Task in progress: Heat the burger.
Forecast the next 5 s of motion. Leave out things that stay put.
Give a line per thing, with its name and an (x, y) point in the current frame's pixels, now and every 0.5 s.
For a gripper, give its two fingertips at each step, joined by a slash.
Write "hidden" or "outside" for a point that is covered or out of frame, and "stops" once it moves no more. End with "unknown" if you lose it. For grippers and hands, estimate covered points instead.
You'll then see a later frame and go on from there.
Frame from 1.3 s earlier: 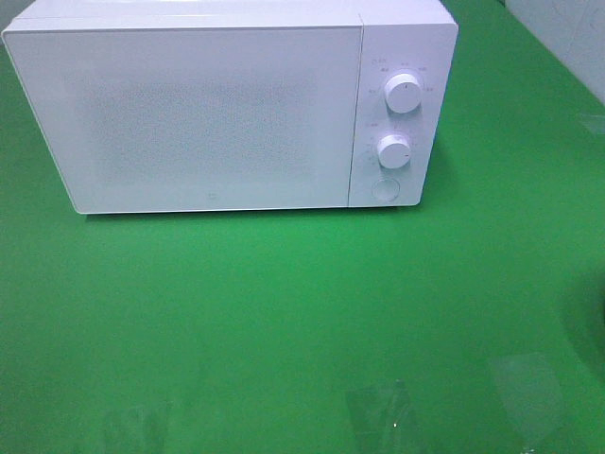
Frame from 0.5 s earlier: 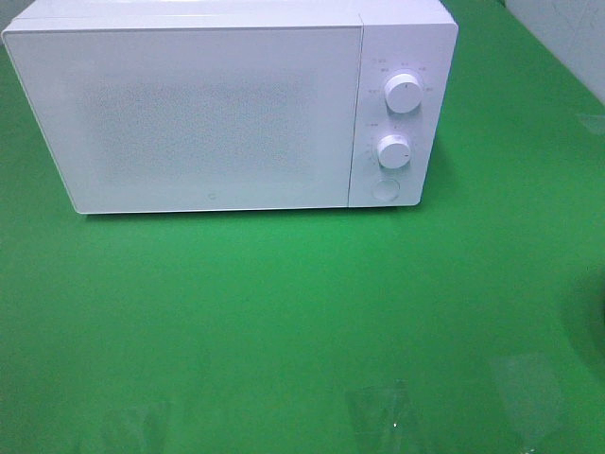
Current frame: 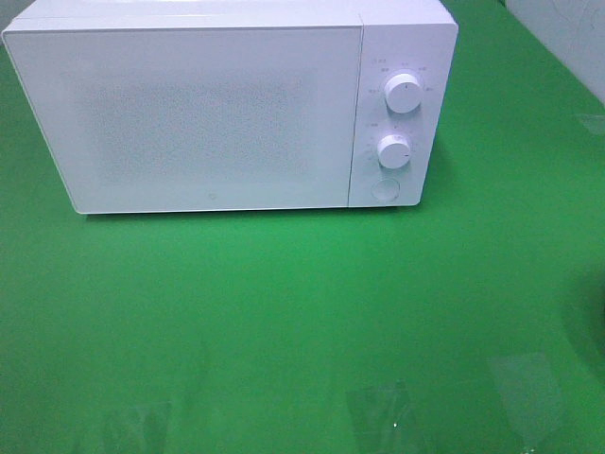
black robot gripper: outside outside outside (520, 68)/(531, 64) (472, 101)/(482, 98) (416, 143)/(425, 142) (399, 167)/(405, 169) (412, 176)/(415, 182) (422, 192)/(424, 199) (420, 205)/(422, 211) (406, 196)/(407, 202)

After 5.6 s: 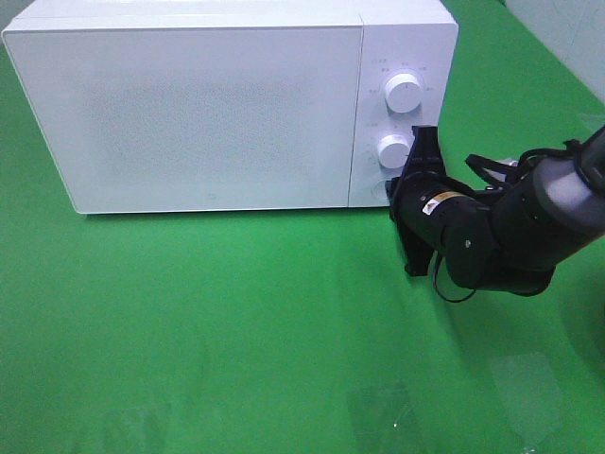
white microwave door: (194, 119) (194, 119) (194, 119) (194, 119) (186, 137) (164, 170) (139, 187) (114, 205) (104, 212) stops
black robot gripper: (389, 185)/(390, 192) (387, 187)/(388, 193) (385, 188)/(386, 194) (383, 187)/(384, 193) (381, 186)/(382, 192) (381, 186)/(382, 192) (383, 185)/(384, 192) (386, 185)/(387, 191) (388, 198)/(390, 204) (404, 240)/(407, 246) (485, 284)/(492, 290)

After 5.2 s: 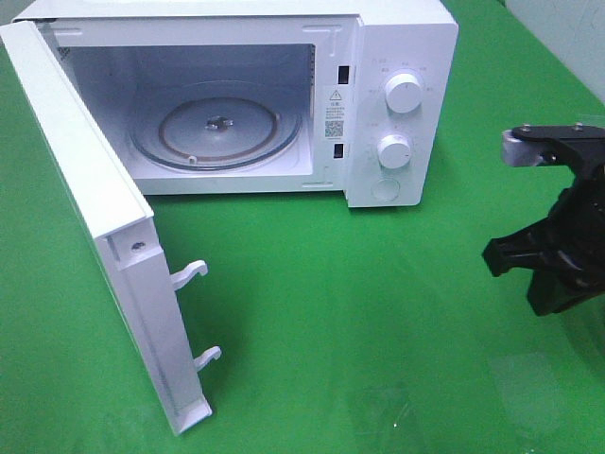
black robot gripper: (532, 298)/(542, 305) (555, 310)/(570, 314) (577, 321)/(598, 324) (580, 339)/(603, 340) outside outside outside outside outside outside outside

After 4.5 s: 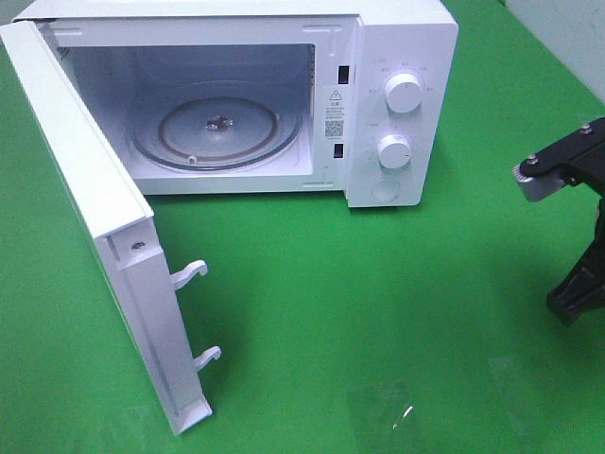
pink plate: hidden hidden (564, 249) (498, 220) (433, 208) (367, 207) (327, 210) (310, 211) (270, 204) (243, 192) (219, 179)
burger with lettuce: hidden hidden (585, 203) (509, 175) (432, 161) (356, 156) (309, 158) (292, 162) (254, 155) (228, 146) (204, 136)
black robot gripper: outside outside (538, 293)/(540, 314) (496, 263)/(498, 284) (457, 246)/(458, 267) (421, 238)/(420, 259) (405, 232)/(402, 252) (397, 227)/(394, 247) (355, 218)/(352, 238) (319, 206)/(317, 225) (285, 194)/(283, 211)

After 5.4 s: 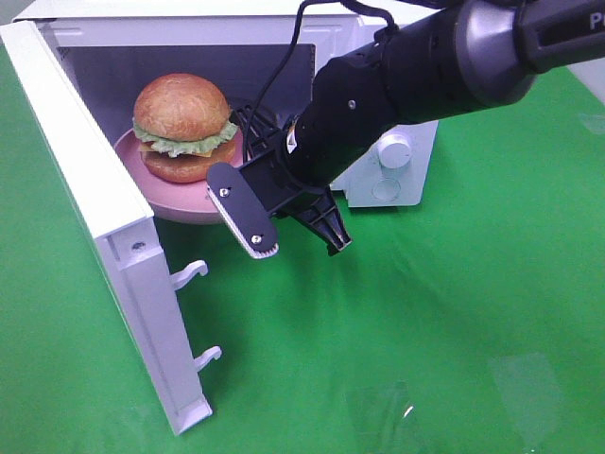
pink plate: (199, 169) (217, 139) (222, 127) stops
burger with lettuce: (184, 129) (208, 99) (214, 91) stops
black robot gripper: (257, 184)/(256, 200) (252, 153)/(252, 168) (244, 143)/(244, 158) (239, 138)/(240, 159) (241, 138)/(245, 168) (259, 152)/(265, 187) (287, 174)/(293, 213) (345, 180)/(341, 218) (449, 205)/(442, 236) (562, 281)/(579, 307) outside

